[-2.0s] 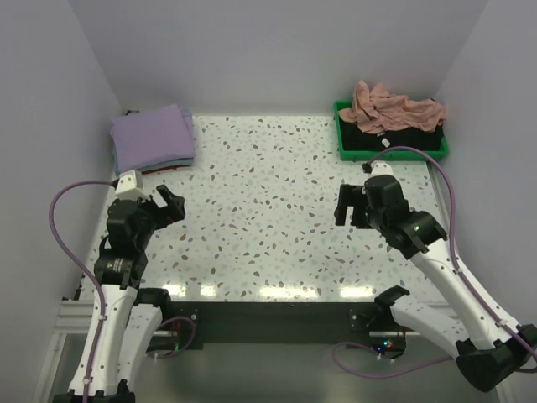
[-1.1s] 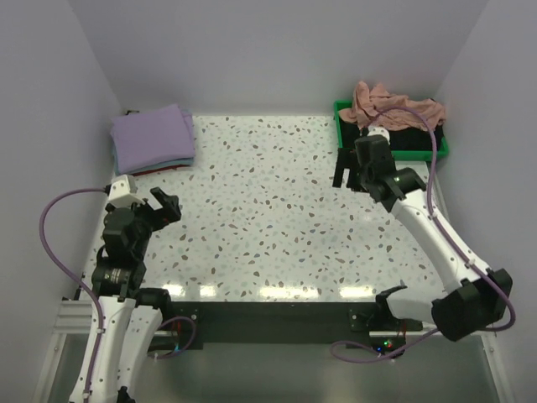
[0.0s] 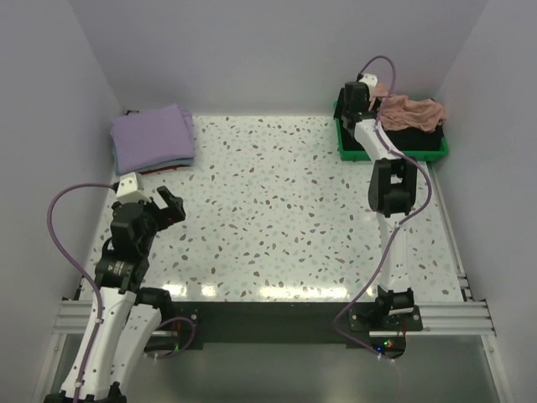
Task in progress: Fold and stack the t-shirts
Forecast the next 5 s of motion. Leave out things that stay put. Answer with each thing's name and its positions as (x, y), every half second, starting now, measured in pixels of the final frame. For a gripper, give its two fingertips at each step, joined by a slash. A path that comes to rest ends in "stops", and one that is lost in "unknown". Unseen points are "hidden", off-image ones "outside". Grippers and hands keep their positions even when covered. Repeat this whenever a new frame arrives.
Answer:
pink printed t-shirt: (391, 112) (391, 112) (391, 112) (372, 105) (325, 103) (266, 162) (260, 212) (264, 222) (264, 222) (264, 222) (267, 215)
robot's left gripper: (151, 208)/(180, 199) (157, 211)/(187, 203) (157, 213)/(186, 204) (153, 212)/(183, 203) (153, 211)/(182, 202) (154, 211)/(183, 202) (163, 214)/(191, 206) (184, 232)/(211, 227) (193, 238)/(218, 231) (207, 234)/(215, 232) (220, 206)/(220, 206)
robot's right gripper: (346, 112)/(368, 117) (357, 106)/(378, 113) (365, 117)/(366, 117) (352, 77)/(353, 77) (329, 49)/(330, 49) (283, 73)/(284, 73) (320, 184)/(345, 187) (312, 219)/(333, 222) (295, 205)/(314, 206) (300, 200)/(306, 200) (324, 182)/(324, 182)

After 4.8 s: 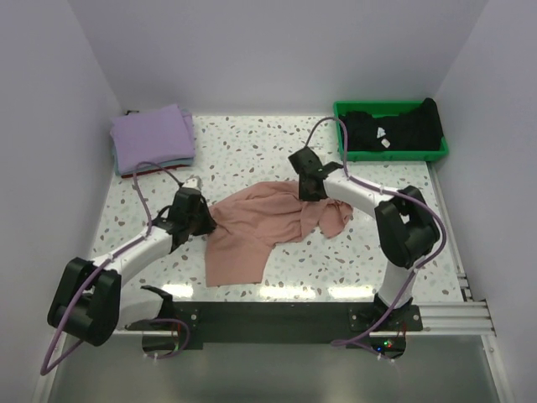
pink printed t-shirt: (267, 220) (268, 209) stops
robot's left gripper: (214, 224)/(215, 223) (222, 190)/(223, 189) (186, 202)/(210, 195) (181, 241)/(198, 234) (187, 241)/(201, 236) (196, 240)/(202, 237) (202, 238)/(202, 238) (187, 211)/(187, 211) (188, 214)/(188, 214) stops
robot's right gripper: (310, 197)/(310, 197) (337, 187)/(337, 187) (338, 237)/(347, 239) (335, 236)/(344, 239) (335, 238)/(344, 241) (334, 238)/(344, 241) (336, 238)/(346, 241) (325, 214)/(337, 215) (303, 213)/(311, 212) (306, 218)/(312, 217) (319, 210)/(319, 210)

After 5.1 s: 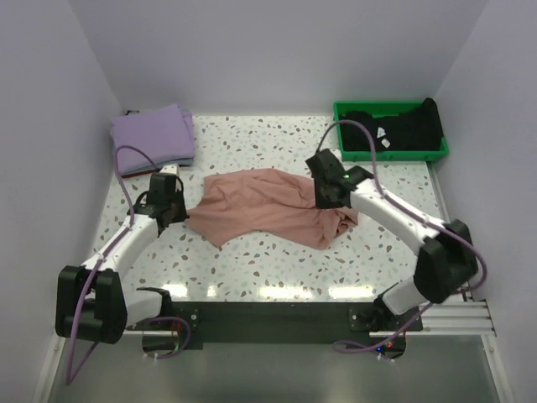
pink printed t-shirt: (269, 207) (271, 212) (272, 215) (272, 215) (272, 215) (272, 215) (274, 211) (263, 166) (238, 134) (238, 177) (264, 190)
robot's left gripper: (181, 214)/(181, 214) (167, 213)/(167, 213) (170, 211)/(170, 211) (173, 210)/(173, 210) (173, 210)/(173, 210) (173, 210)/(173, 210) (179, 193)/(179, 193) (166, 78)/(166, 78) (66, 23)/(66, 23) outside (183, 82)/(183, 82)
robot's right gripper: (325, 204)/(325, 204) (362, 258)/(374, 260) (353, 277)/(366, 281) (348, 283)/(358, 287) (349, 284)/(354, 287) (350, 285)/(350, 285) (347, 242)/(347, 242) (361, 129)/(361, 129) (418, 77)/(418, 77) (472, 64)/(472, 64) (368, 104)/(368, 104)

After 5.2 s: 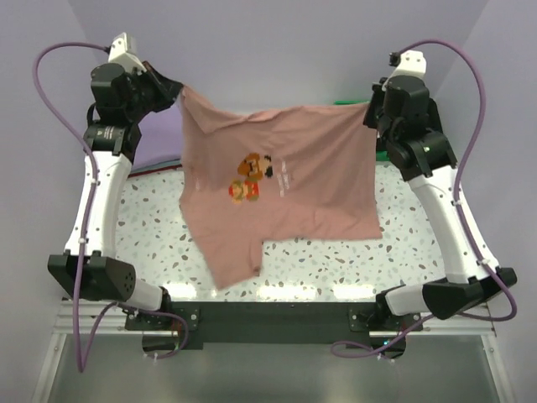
pink printed t-shirt: (272, 181) (264, 118) (257, 187) (269, 254) (268, 255) (268, 255) (270, 242) (270, 220) (270, 220) (270, 219) (270, 212)
robot's left gripper: (180, 84)/(180, 83) (89, 40)/(90, 40) (41, 31)/(41, 31) (190, 149)/(212, 140) (187, 168)/(213, 163) (192, 227)/(216, 220) (199, 203)/(223, 197) (203, 182)/(227, 179) (193, 186)/(220, 184) (187, 218)/(213, 214) (188, 204)/(213, 199)
robot's right gripper: (375, 103)/(375, 103) (461, 77)/(461, 77) (499, 77)/(499, 77) (367, 168)/(383, 169) (347, 171)/(372, 176) (329, 216)/(351, 223) (327, 203)/(348, 210) (331, 192)/(352, 199) (331, 187)/(353, 193) (323, 229)/(345, 235) (328, 227)/(351, 234)

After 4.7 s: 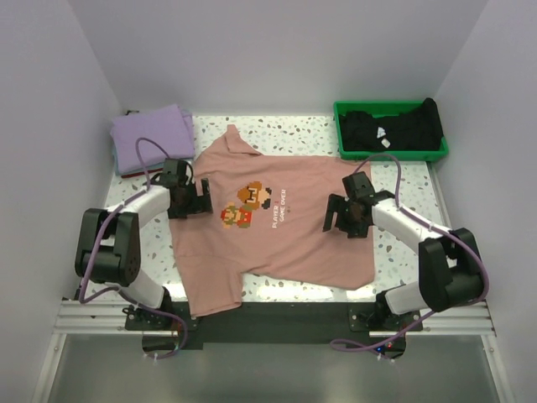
pink printed t-shirt: (270, 219) (269, 207) (268, 197) stops
robot's left gripper: (186, 216)/(212, 211) (192, 192)/(216, 188) (198, 171)/(222, 169) (182, 179)/(208, 176) (158, 240)/(181, 222) (164, 253)/(179, 237) (173, 255)/(184, 246) (177, 254)/(181, 250) (183, 247)/(183, 247) (184, 234)/(184, 234) (184, 234)/(184, 234)
robot's right gripper: (324, 229)/(347, 235) (330, 223)/(352, 230) (329, 205)/(351, 213) (329, 196)/(352, 203) (333, 205)/(357, 212) (336, 211)/(359, 219) (335, 213)/(358, 221) (335, 213)/(358, 221) (337, 224)/(359, 233) (341, 248)/(363, 256) (352, 250)/(356, 251)

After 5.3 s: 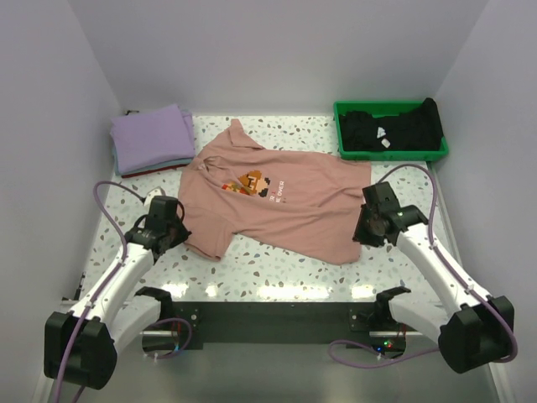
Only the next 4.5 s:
pink printed t-shirt: (269, 196) (269, 196) (269, 196) (270, 197) (270, 197) (270, 197) (270, 197) (269, 202) (269, 208) (268, 214)
robot's left gripper: (184, 234)/(185, 234) (185, 234)/(185, 234) (185, 234)/(185, 234) (185, 234)/(185, 234) (185, 234)/(185, 234) (185, 234)/(186, 234) (186, 234)/(186, 234) (189, 224)/(189, 224) (175, 241)/(175, 241) (168, 256)/(168, 256)
robot's right gripper: (355, 239)/(360, 241) (351, 253)/(363, 257) (352, 254)/(354, 254) (353, 239)/(362, 242) (352, 271)/(359, 273) (348, 268)/(356, 271) (349, 268)/(355, 271) (351, 270)/(351, 270) (354, 276)/(354, 276) (361, 288)/(361, 288)

